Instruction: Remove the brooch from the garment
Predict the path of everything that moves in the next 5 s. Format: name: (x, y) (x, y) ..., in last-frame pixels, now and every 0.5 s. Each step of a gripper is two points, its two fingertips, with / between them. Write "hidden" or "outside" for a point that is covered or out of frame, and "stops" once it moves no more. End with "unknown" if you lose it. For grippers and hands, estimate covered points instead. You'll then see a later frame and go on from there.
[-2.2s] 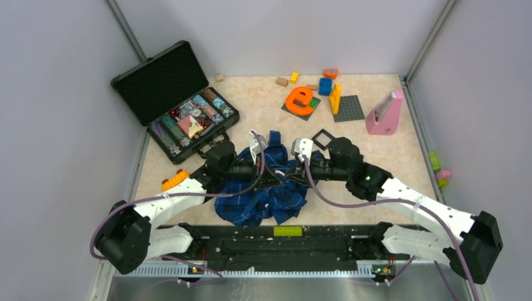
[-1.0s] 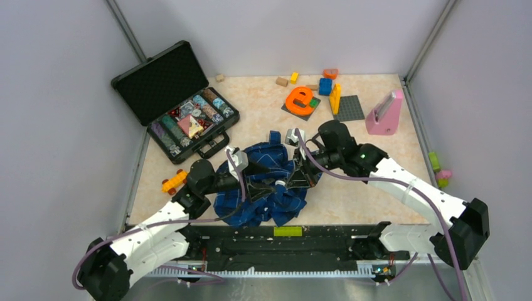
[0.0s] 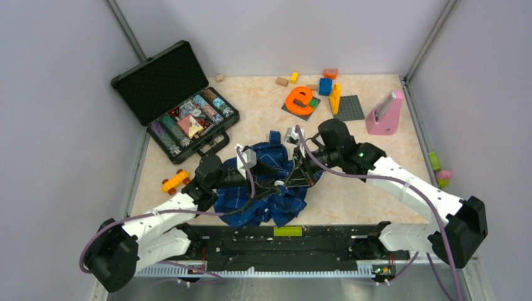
round white brooch: (278, 183) (281, 174) (282, 166) (282, 163) (282, 165) (278, 171) (277, 174) (275, 177) (274, 177) (270, 166) (263, 161)
robot's left gripper: (280, 173)/(282, 190) (275, 176)/(278, 183) (286, 184)/(286, 184) (281, 171)/(285, 182) (270, 163)/(275, 171) (274, 168)/(277, 175) (277, 174)/(279, 182) (280, 179)/(281, 182) (280, 182)/(280, 182) (273, 168)/(273, 168) (261, 169)/(261, 169)
robot's right gripper: (284, 184)/(284, 184) (289, 171)/(289, 171) (288, 168)/(288, 168) (288, 165)/(288, 165) (288, 166)/(288, 166) (284, 172)/(284, 172) (282, 174)/(282, 174) (279, 176)/(279, 176) (276, 174)/(276, 174) (275, 184)/(283, 164) (262, 180)/(268, 172)

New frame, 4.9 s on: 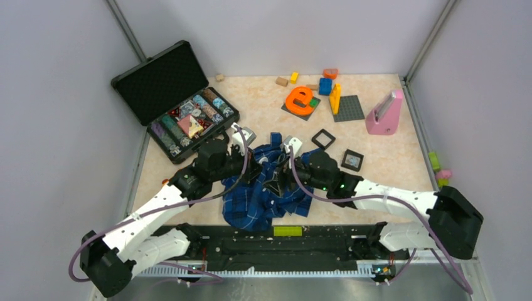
round white brooch: (263, 160) (260, 166) (257, 173) (258, 173) (261, 172) (265, 166) (270, 157) stops
robot's left gripper: (264, 168)/(264, 168) (256, 174)/(256, 174) (256, 182)/(256, 182) (261, 192)/(261, 192) (262, 184)/(262, 184) (255, 176)/(255, 176) (253, 168)/(253, 168) (254, 158)/(254, 158) (262, 154)/(262, 154) stops
robot's right gripper: (263, 183)/(274, 168) (267, 172)/(267, 172) (267, 174)/(274, 163) (272, 181)/(279, 164) (265, 186)/(268, 174) (267, 172)/(268, 164) (270, 168)/(271, 158) (272, 145)/(275, 141) (270, 153)/(272, 152) (266, 158)/(268, 158) (266, 155)/(266, 155)

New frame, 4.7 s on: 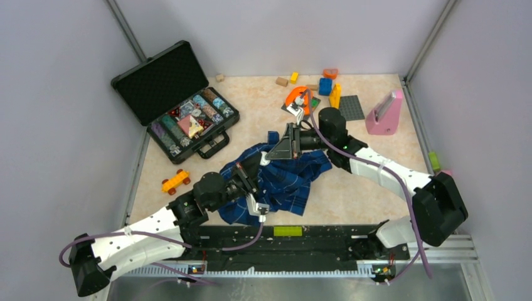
round white brooch: (264, 158) (267, 155) (269, 151) (277, 158) (275, 161) (272, 163) (270, 166) (271, 168) (272, 176) (264, 166) (259, 156)
robot's left gripper: (261, 155)/(261, 155) (262, 150)/(258, 165) (239, 146)/(261, 168) (252, 169)/(263, 159) (264, 166)/(268, 146) (270, 168)/(274, 151) (266, 166)/(269, 156) (268, 165)/(269, 163) (268, 171)/(268, 171) (265, 164)/(265, 164) (258, 154)/(258, 154)
robot's right gripper: (266, 157)/(266, 157) (272, 151)/(272, 151) (278, 144)/(278, 144) (280, 156)/(280, 156) (280, 160)/(280, 160) (276, 163)/(276, 163) (275, 166)/(275, 166) (273, 169)/(273, 169) (268, 180)/(276, 167) (280, 168)/(287, 157) (279, 154)/(283, 146)

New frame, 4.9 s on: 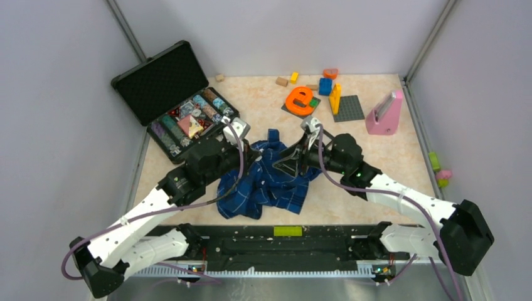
round white brooch: (258, 157) (262, 153) (265, 151) (275, 175) (282, 180) (283, 179) (283, 177) hidden (274, 158) stops
robot's left gripper: (260, 152)/(260, 152) (263, 163)/(263, 163) (264, 149)/(264, 149) (262, 151)/(262, 152) (274, 178)/(277, 193) (282, 179)/(279, 197) (285, 178)/(284, 184) (280, 168)/(280, 168) (275, 161)/(275, 161) (278, 166)/(278, 166) (275, 162)/(277, 167)
robot's right gripper: (274, 162)/(279, 154) (276, 159)/(278, 146) (273, 162)/(274, 149) (270, 161)/(271, 149) (302, 140)/(312, 134) (319, 144)/(330, 140) (316, 148)/(326, 144) (305, 156)/(313, 150) (293, 167)/(296, 159) (281, 169)/(283, 159) (279, 164)/(279, 164)

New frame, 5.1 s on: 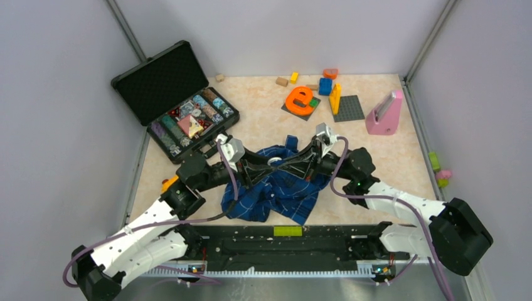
round white brooch: (274, 161) (273, 161) (273, 162) (274, 162) (267, 155) (262, 151) (261, 153) (263, 155) (267, 158) stops
robot's left gripper: (274, 160)/(277, 168) (264, 158)/(270, 168) (264, 146)/(271, 156) (269, 160)/(271, 165) (266, 156)/(266, 156) (260, 154)/(260, 154) (260, 157)/(260, 157) (262, 159)/(262, 159) (266, 161)/(266, 161) stops
robot's right gripper: (278, 164)/(278, 164) (277, 163)/(277, 163) (278, 165)/(278, 165) (278, 167)/(278, 167) (277, 170)/(279, 157) (273, 161)/(273, 161) (276, 157)/(276, 157) (278, 159)/(284, 150) (274, 156)/(278, 149) (272, 157)/(274, 153) (271, 158)/(273, 154)

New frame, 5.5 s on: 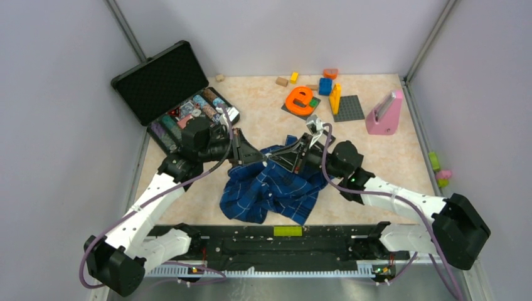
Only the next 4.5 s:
round white brooch: (268, 155) (268, 159) (269, 159) (269, 160) (274, 174) (275, 176) (274, 176) (274, 176) (276, 172) (277, 171)
robot's left gripper: (267, 158)/(267, 158) (268, 160)/(268, 160) (267, 159)/(267, 159) (267, 159)/(267, 159) (266, 157)/(266, 157) (264, 171)/(269, 175) (274, 171)/(278, 172) stops
robot's right gripper: (270, 156)/(271, 154) (270, 160)/(273, 155) (269, 161)/(270, 158) (269, 161)/(271, 157) (275, 170)/(277, 167) (278, 169)/(278, 169) (278, 169)/(278, 169) (277, 169)/(277, 169) (273, 181)/(280, 169) (277, 178)/(278, 176)

